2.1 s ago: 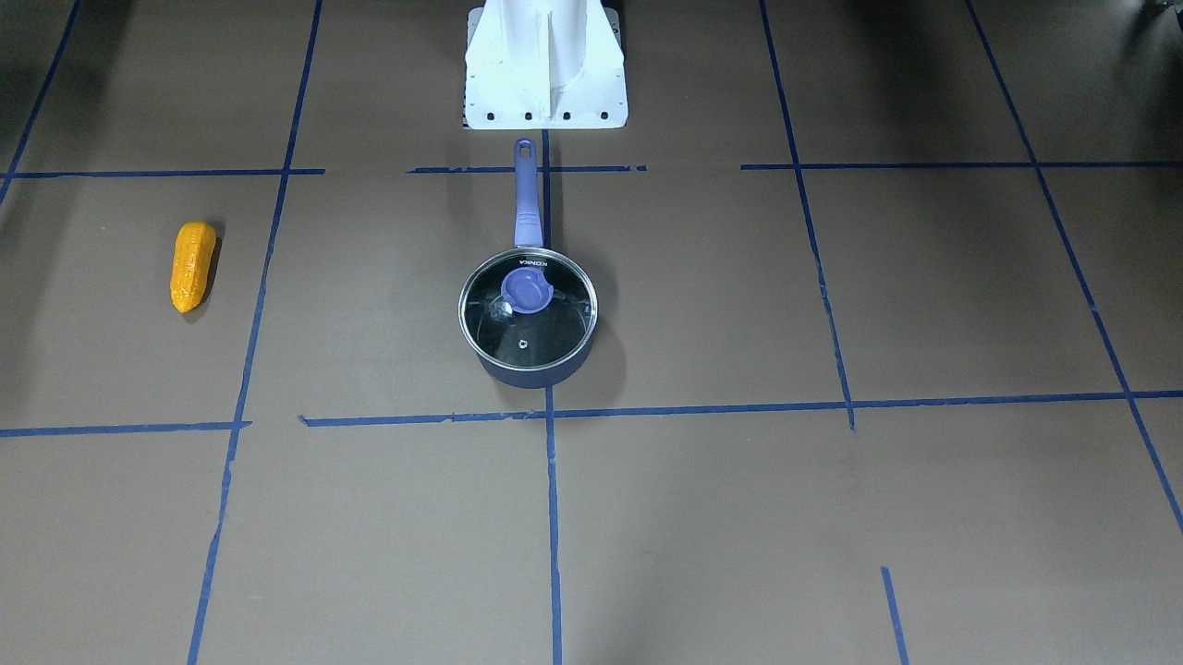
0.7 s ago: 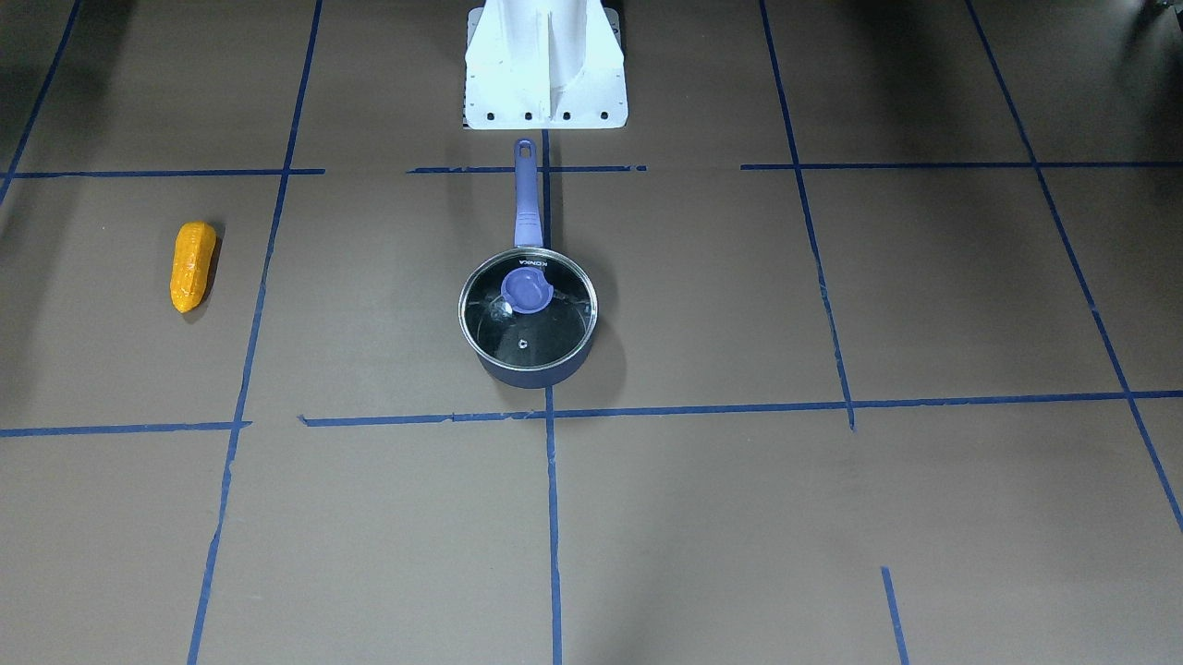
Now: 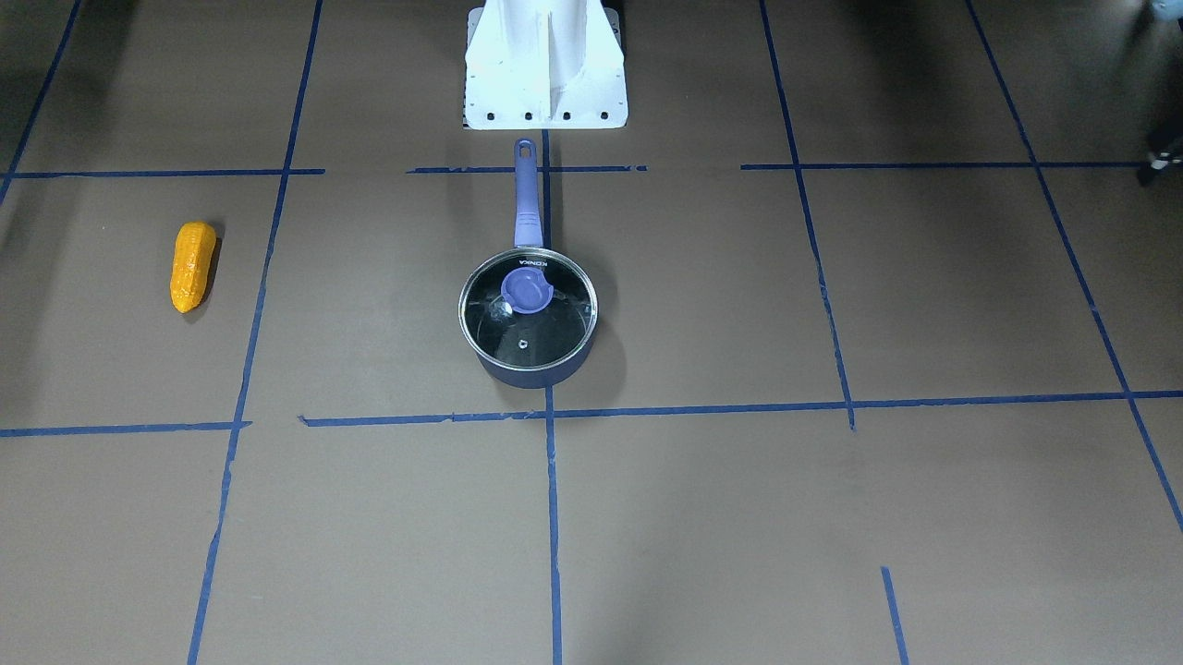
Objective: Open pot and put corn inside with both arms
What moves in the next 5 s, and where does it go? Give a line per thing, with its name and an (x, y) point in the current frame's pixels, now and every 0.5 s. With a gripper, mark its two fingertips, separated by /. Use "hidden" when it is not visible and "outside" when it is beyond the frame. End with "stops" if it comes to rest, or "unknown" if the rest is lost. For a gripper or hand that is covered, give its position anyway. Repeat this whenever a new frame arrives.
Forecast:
robot's left gripper: outside/(1143, 184) (1054, 207)/(981, 196) (904, 211)/(826, 204) (763, 195)/(683, 191) (638, 224)/(559, 223) (589, 266)/(512, 267) (567, 289)/(491, 290) (561, 287)/(487, 288) (561, 293)/(488, 295) stops

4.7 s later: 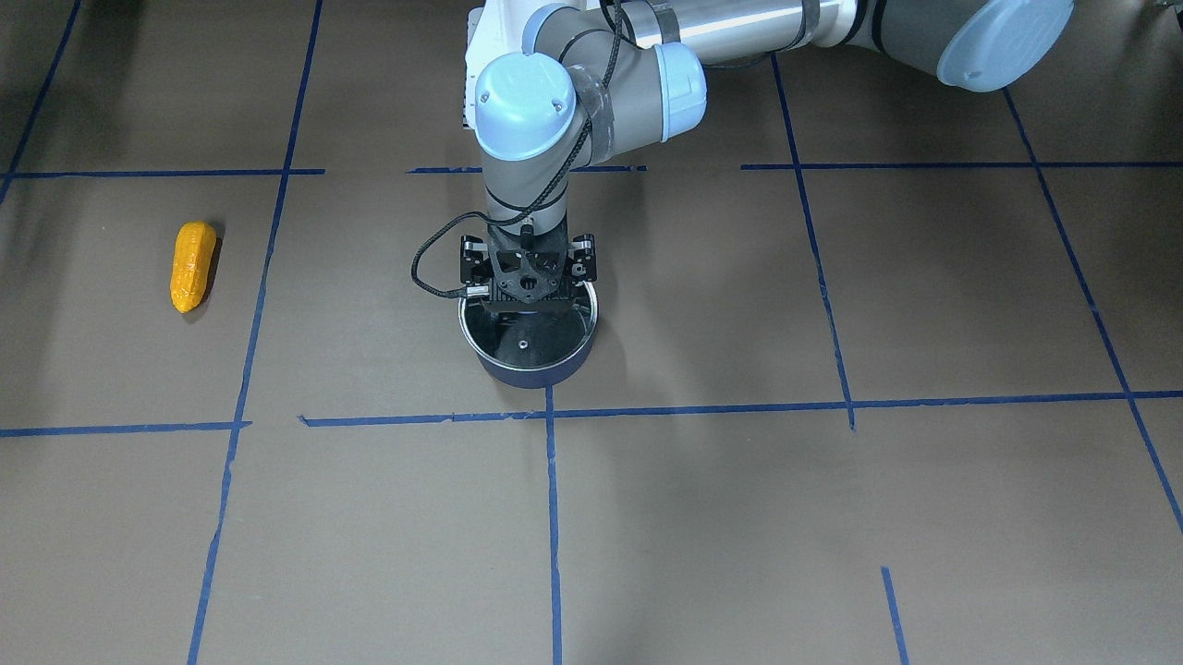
glass lid with blue knob: (529, 305) (543, 304) (558, 302) (572, 301) (620, 298) (670, 295) (720, 292) (735, 310) (744, 321) stops
robot's left gripper: (559, 296)/(488, 297) (549, 298)/(495, 298) (542, 283)/(491, 282) (590, 282)/(539, 283) (691, 273)/(642, 273) (726, 266)/(677, 267) (743, 276)/(696, 277) (758, 295)/(713, 298) (764, 310)/(719, 313) (770, 309)/(727, 312) (778, 306)/(731, 309)
robot's right gripper: outside outside outside outside outside outside outside outside (45, 309)/outside (103, 312)/(31, 320) (127, 307)/(57, 316)

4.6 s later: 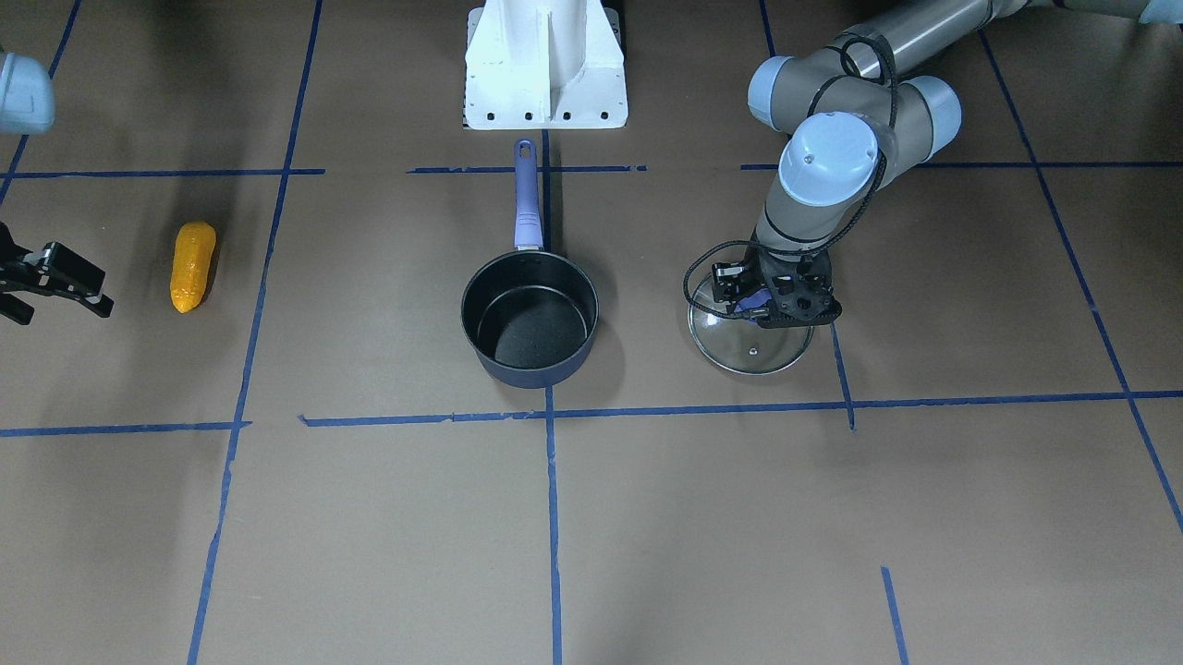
yellow corn cob: (192, 266) (192, 266) (192, 266) (192, 266) (192, 266) (192, 266) (190, 267) (191, 268) (254, 267) (316, 265) (378, 264)
robot's left gripper: (771, 308)/(727, 312) (780, 305)/(730, 309) (786, 298)/(723, 302) (785, 292)/(721, 295) (787, 291)/(723, 294) (786, 291)/(722, 294) (784, 288)/(719, 291) (780, 281)/(714, 282) (788, 274)/(720, 272) (845, 279)/(778, 278) (955, 293)/(883, 285)
robot's right gripper: (108, 311)/(36, 319) (132, 307)/(61, 315) (168, 303)/(99, 309) (201, 295)/(134, 298) (222, 273)/(160, 274) (226, 264)/(165, 266) (222, 265)/(172, 266) (208, 266)/(183, 266) (213, 265)/(188, 266) (282, 262)/(253, 262) (399, 254)/(369, 253)

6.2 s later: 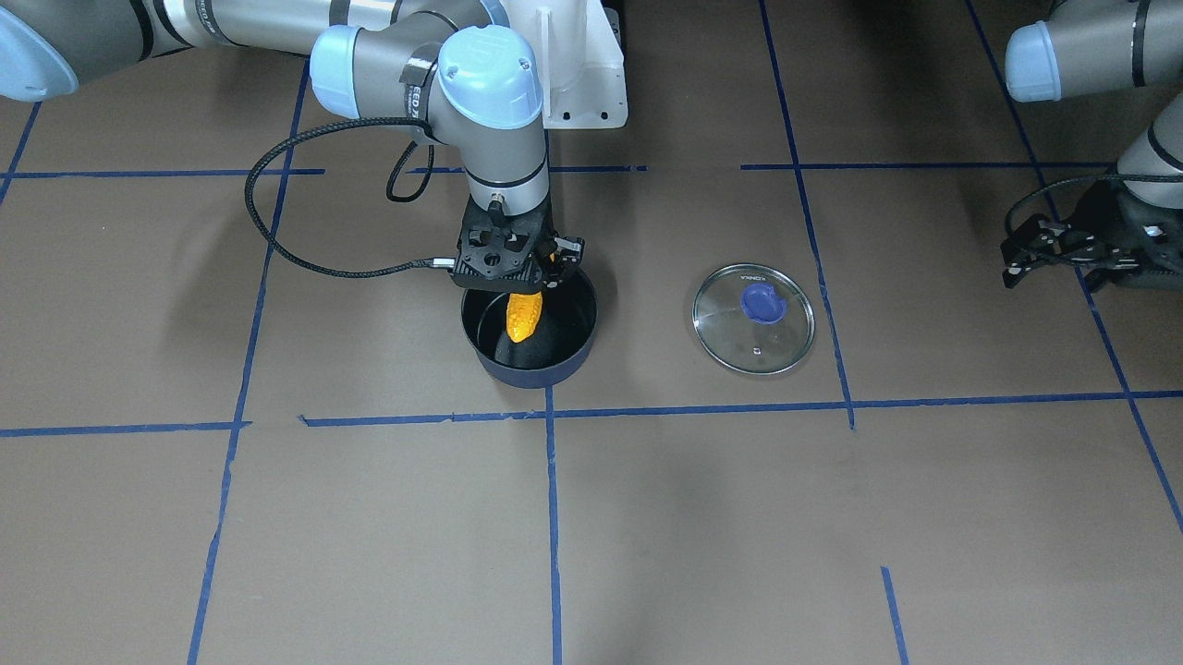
yellow corn cob: (527, 301) (555, 324) (550, 326) (541, 324) stops
robot's left gripper: (1081, 289)/(1005, 285) (1138, 274)/(1062, 267) outside/(1125, 247) outside/(1181, 232) outside outside stops
robot's right gripper: (541, 286)/(513, 284) (558, 282)/(490, 277) (489, 298)/(412, 298) (286, 327)/(201, 340) (81, 339)/outside outside outside outside outside outside outside

